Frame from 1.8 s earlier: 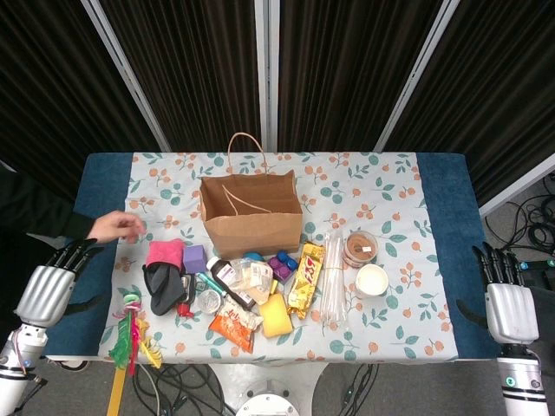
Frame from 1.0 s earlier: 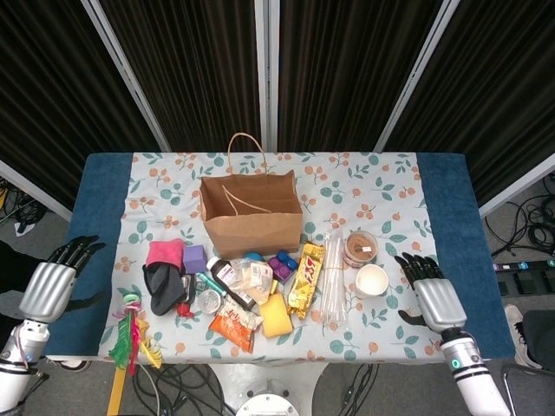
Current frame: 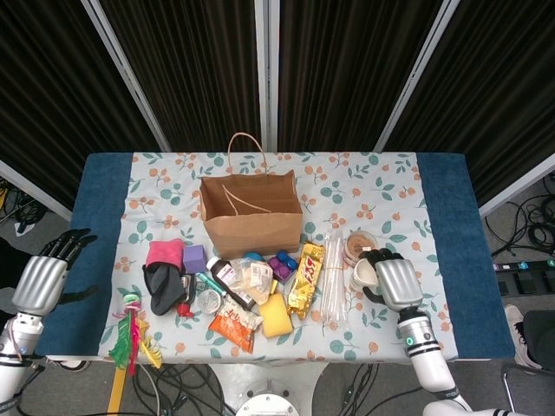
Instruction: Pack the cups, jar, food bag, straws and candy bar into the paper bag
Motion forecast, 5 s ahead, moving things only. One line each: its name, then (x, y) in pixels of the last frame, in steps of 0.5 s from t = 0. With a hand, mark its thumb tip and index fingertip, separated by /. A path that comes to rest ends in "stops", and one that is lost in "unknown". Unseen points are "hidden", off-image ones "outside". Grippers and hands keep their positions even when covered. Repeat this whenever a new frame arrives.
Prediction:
white paper cups: (367, 275) (322, 222) (278, 185) (265, 210) hidden hidden hidden hidden hidden hidden hidden
clear jar with brown contents: (360, 249) (360, 249) (360, 249) (360, 249) (360, 249) (360, 249) (359, 249) (353, 225) (331, 189) (274, 179) (269, 198)
right robot hand: (363, 289)/(359, 256) (321, 238)/(314, 201) (280, 202)/(268, 163) (312, 211)/(311, 151) (359, 251)/(355, 194) (370, 269)/(365, 216) (360, 266)/(354, 224) (350, 243)/(348, 201) (329, 211)/(329, 162) (275, 199)/(269, 144) (281, 203)/(273, 135)

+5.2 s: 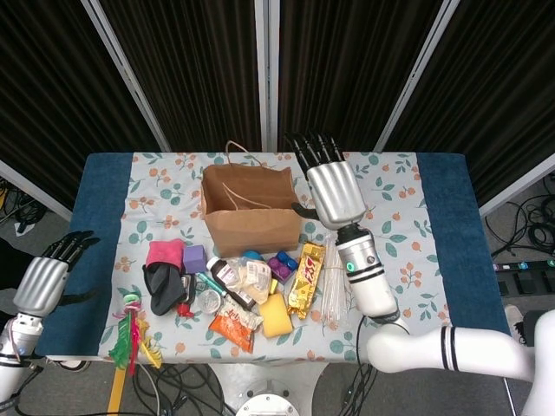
clear plastic food bag: (251, 278) (251, 278) (251, 278) (251, 278) (251, 278) (248, 283) (249, 268) (266, 220) (275, 184) (267, 202) (263, 210)
left robot hand: (99, 290)/(101, 239) (101, 291)/(103, 241) (91, 290)/(91, 240) (82, 288)/(80, 238) (78, 285)/(73, 236) (75, 284)/(69, 234) (79, 285)/(74, 235) (87, 287)/(84, 236) stops
right robot hand: (292, 205)/(288, 137) (361, 267)/(342, 216) (338, 296)/(309, 254) (290, 298)/(265, 254) (263, 299)/(244, 252) (253, 302)/(239, 263) (258, 287)/(245, 250) (278, 243)/(269, 199) (278, 201)/(273, 153) (262, 202)/(252, 144) (287, 210)/(274, 148)

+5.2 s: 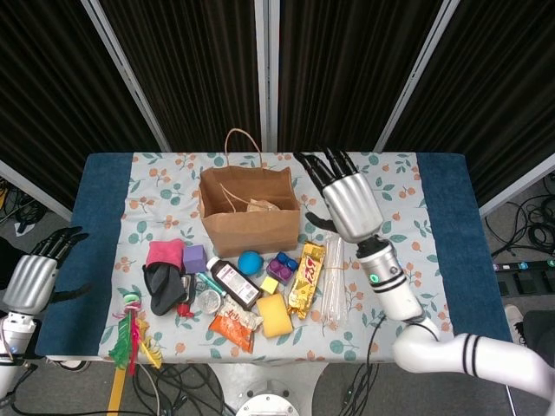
bundle of clear straws: (334, 278) (334, 278) (334, 278) (338, 278) (351, 278) (350, 278) (350, 278) (350, 278) (345, 271) (330, 244) (275, 169)
right robot hand: (306, 214)/(294, 153) (368, 273)/(339, 224) (349, 273)/(319, 232) (353, 282)/(322, 241) (378, 284)/(344, 239) (374, 278)/(339, 242) (364, 280)/(331, 257) (356, 280)/(327, 261) (353, 273)/(330, 256) (344, 252)/(322, 223) (271, 189)/(281, 154)

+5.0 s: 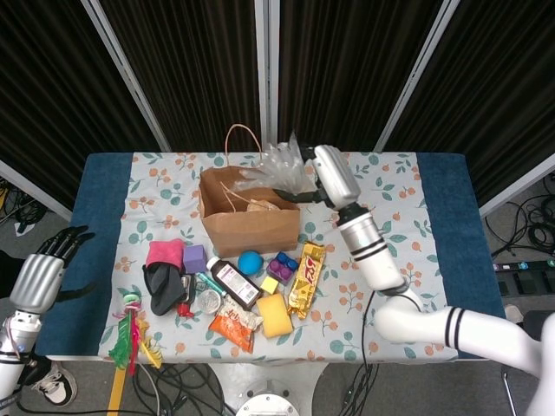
bundle of clear straws: (277, 170) (247, 160) (255, 165) (260, 185) (254, 192) stops
gold candy bar: (306, 279) (306, 279) (306, 279) (306, 279) (306, 279) (306, 279) (306, 279) (306, 279) (306, 279) (309, 282) (315, 287)
right robot hand: (273, 190)/(283, 154) (241, 180)/(254, 148) (243, 182)/(253, 155) (248, 194)/(250, 152) (286, 220)/(280, 158) (342, 280)/(316, 226) (335, 297)/(298, 260) (333, 292)/(297, 257) (326, 293)/(293, 257) (330, 298)/(298, 260) (340, 306)/(305, 264)

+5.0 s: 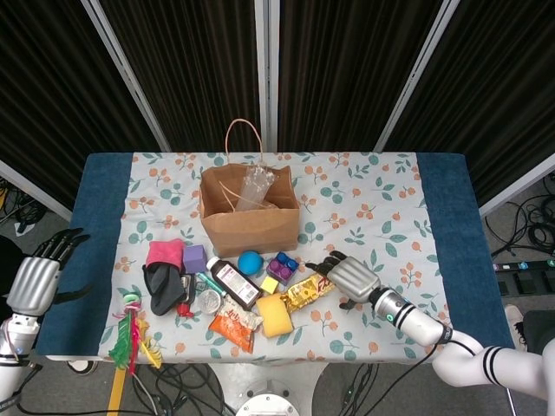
bundle of clear straws: (254, 192) (254, 192) (254, 192) (254, 192) (254, 192) (254, 192) (255, 192) (260, 192) (266, 192) (272, 190) (272, 196)
gold candy bar: (315, 287) (317, 292) (318, 292) (312, 292) (301, 215) (258, 150) (236, 150) (243, 167) (245, 179) (240, 196) (241, 198)
left robot hand: (92, 286)/(90, 236) (93, 286)/(90, 237) (90, 287)/(88, 237) (91, 288)/(88, 237) (95, 287)/(95, 237) (92, 283)/(89, 233) (88, 277)/(81, 227) (87, 276)/(79, 226) (86, 274)/(78, 224) (89, 277)/(82, 226) (97, 282)/(96, 231)
right robot hand: (340, 306)/(305, 264) (333, 302)/(300, 262) (331, 302)/(309, 276) (325, 301)/(305, 275) (310, 230)/(296, 192) (265, 165)/(244, 128) (244, 152)/(213, 125) (248, 171)/(216, 144) (247, 179)/(211, 150) (257, 196)/(220, 160) (389, 236)/(362, 170)
human hand: outside outside outside (18, 219)/(7, 227) outside (18, 258)/(15, 269) (11, 262)/(7, 276) (9, 259)/(6, 273) (7, 260)/(3, 273) outside (5, 273)/(8, 290)

